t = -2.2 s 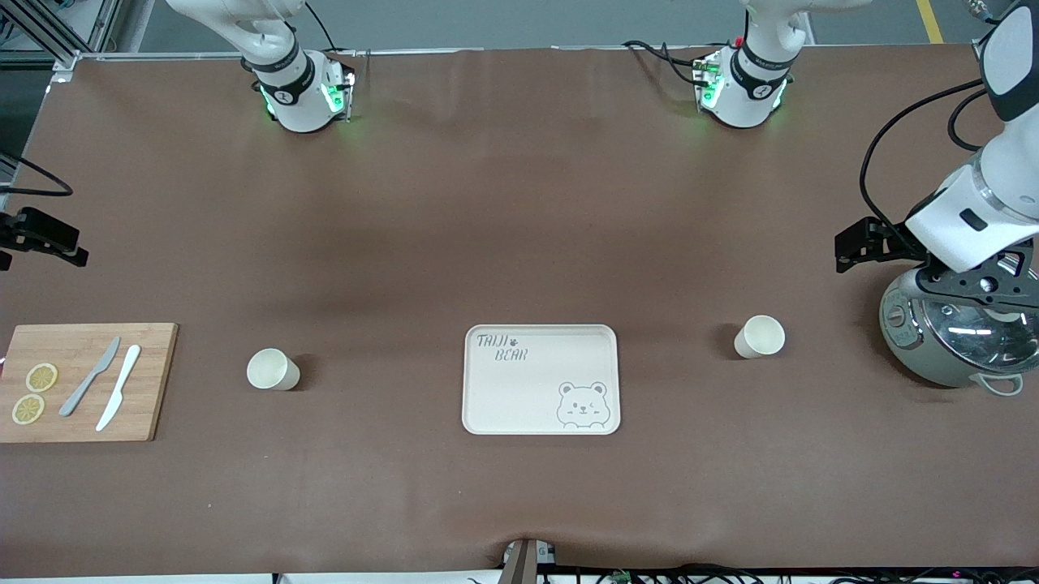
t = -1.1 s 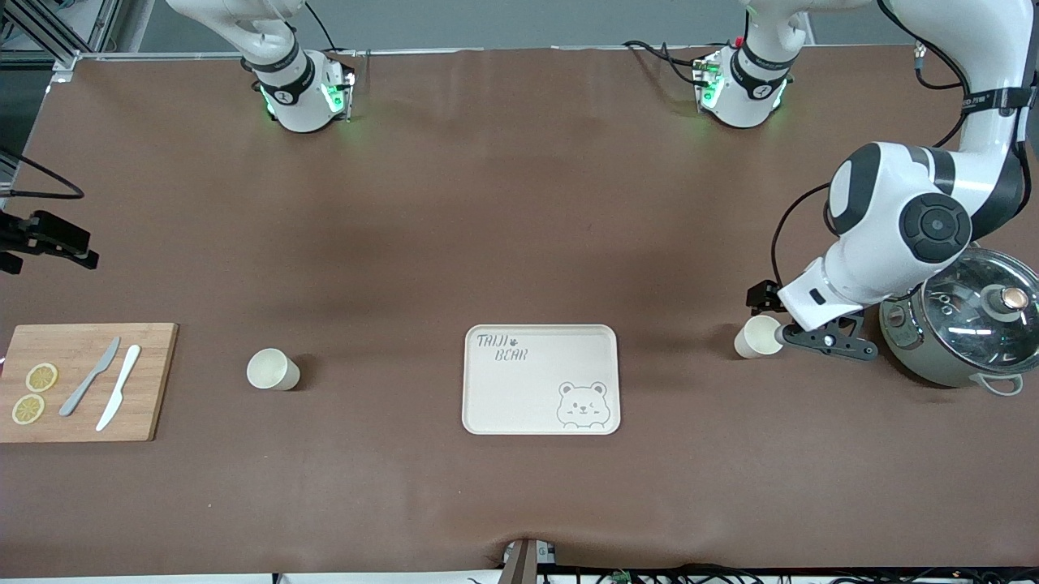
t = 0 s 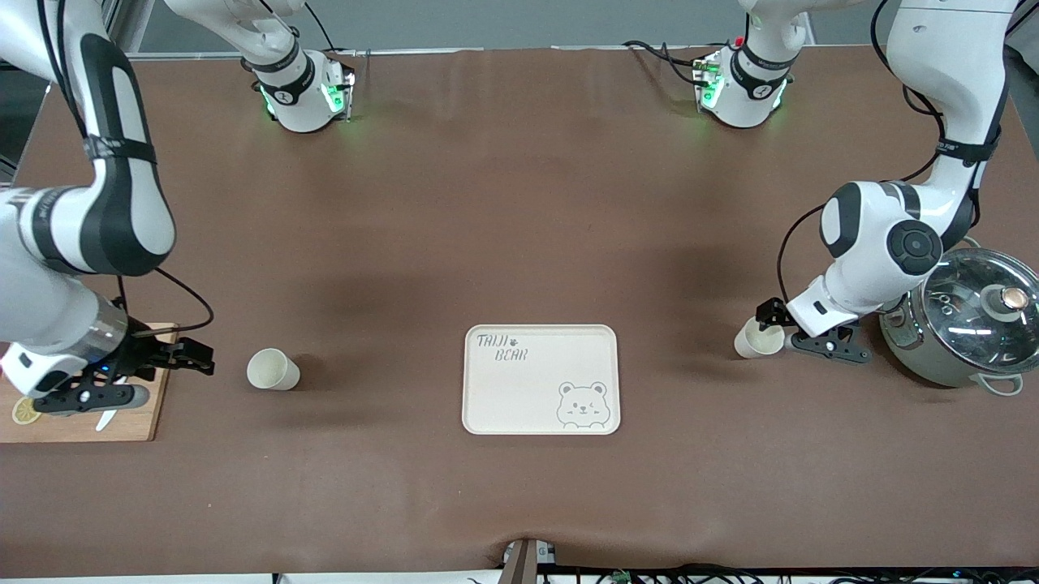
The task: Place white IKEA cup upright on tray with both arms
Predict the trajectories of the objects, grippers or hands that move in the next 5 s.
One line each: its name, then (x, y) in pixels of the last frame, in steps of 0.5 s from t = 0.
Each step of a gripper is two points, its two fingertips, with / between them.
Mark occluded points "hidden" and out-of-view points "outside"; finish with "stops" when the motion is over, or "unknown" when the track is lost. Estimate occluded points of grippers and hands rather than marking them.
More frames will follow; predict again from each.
white cup: (273, 370) (273, 370) (273, 370) (273, 370) (273, 370) (275, 371) (276, 371) (275, 367) (281, 372) (307, 376) (397, 373)
white cup: (758, 337) (758, 337) (758, 337) (758, 337) (759, 341) (729, 343) (685, 340) (643, 335) (612, 346) (587, 357) (576, 357)
robot's left gripper: (763, 328)/(808, 338) (764, 333)/(808, 343) (761, 336)/(804, 346) (759, 342)/(791, 349) (773, 349)/(775, 349) (744, 353)/(746, 353) (697, 346)/(699, 346) (653, 339)/(655, 339) (623, 352)/(625, 352) (595, 359)/(597, 358) (589, 360)/(590, 359)
robot's right gripper: (154, 375)/(208, 369) (179, 376)/(230, 366) (199, 376)/(247, 363) (213, 375)/(259, 361) (224, 375)/(269, 362) (231, 381)/(274, 367) (236, 381)/(274, 369) (257, 378)/(261, 376) (259, 380)/(261, 379) (284, 384)/(286, 384) (383, 372)/(385, 373)

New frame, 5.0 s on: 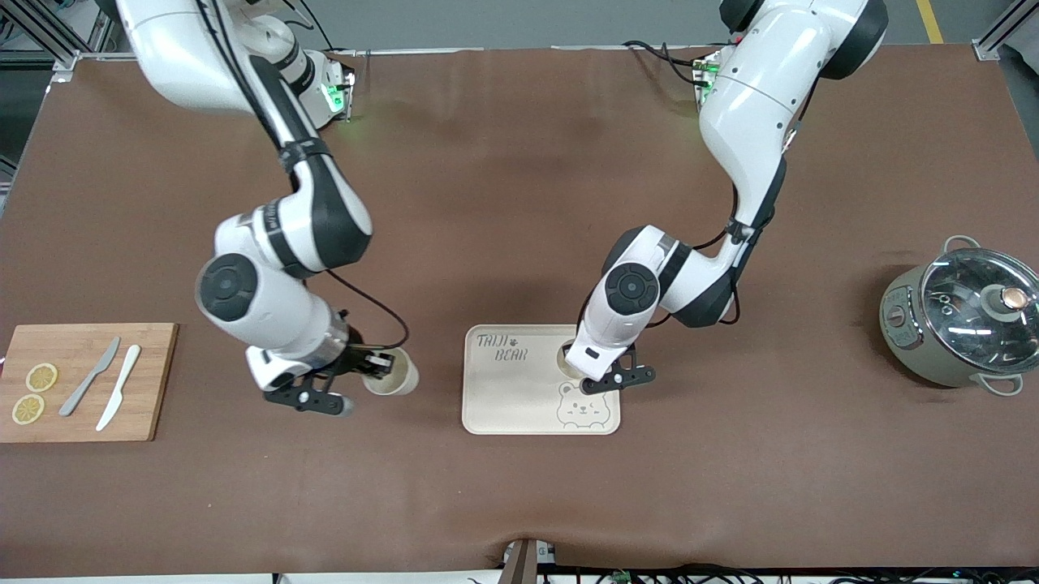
white cup: (391, 373) (450, 376) (491, 373) (506, 374) stops
robot's left gripper: (588, 360)/(590, 359) (579, 365)/(605, 359) (588, 362)/(633, 351) (671, 365)/(721, 359) (743, 379)/(793, 379) (808, 374)/(863, 372) (799, 327)/(862, 329) (854, 280)/(927, 287) (853, 267)/(926, 277) (829, 265)/(898, 274) (831, 267)/(899, 275)
robot's right gripper: (375, 373)/(377, 373) (440, 374)/(443, 375) (484, 372)/(486, 372) (494, 374)/(496, 374) (497, 375)/(499, 375) (490, 374)/(504, 378) (463, 372)/(505, 384) (370, 279)/(425, 292) (184, 188)/(245, 193) (62, 205)/(123, 207) (66, 206)/(128, 208)

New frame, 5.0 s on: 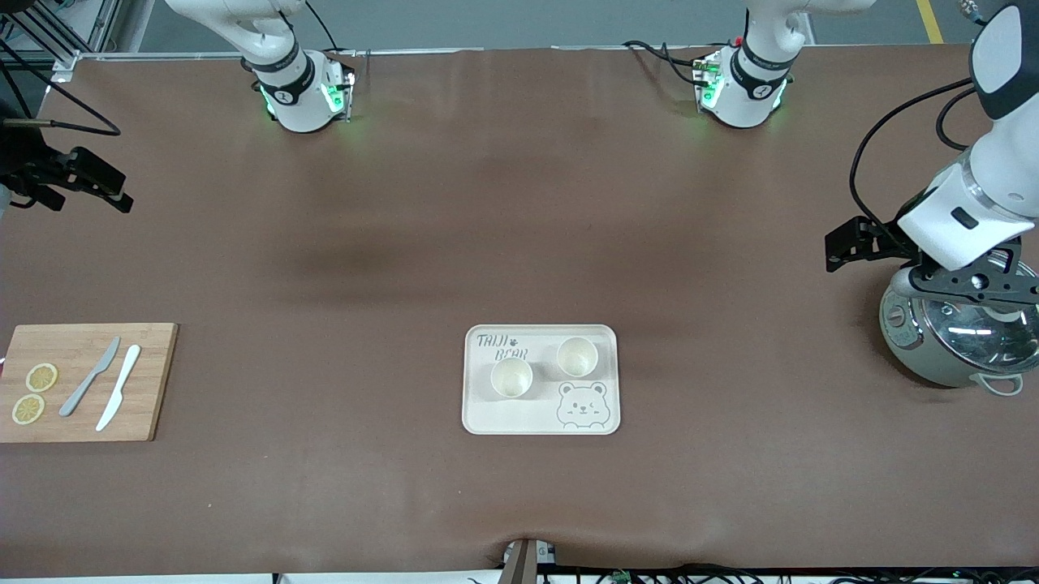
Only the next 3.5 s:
robot's right gripper: (66, 206)/(129, 207) (58, 207)/(122, 209) (50, 214)/(115, 216) stops

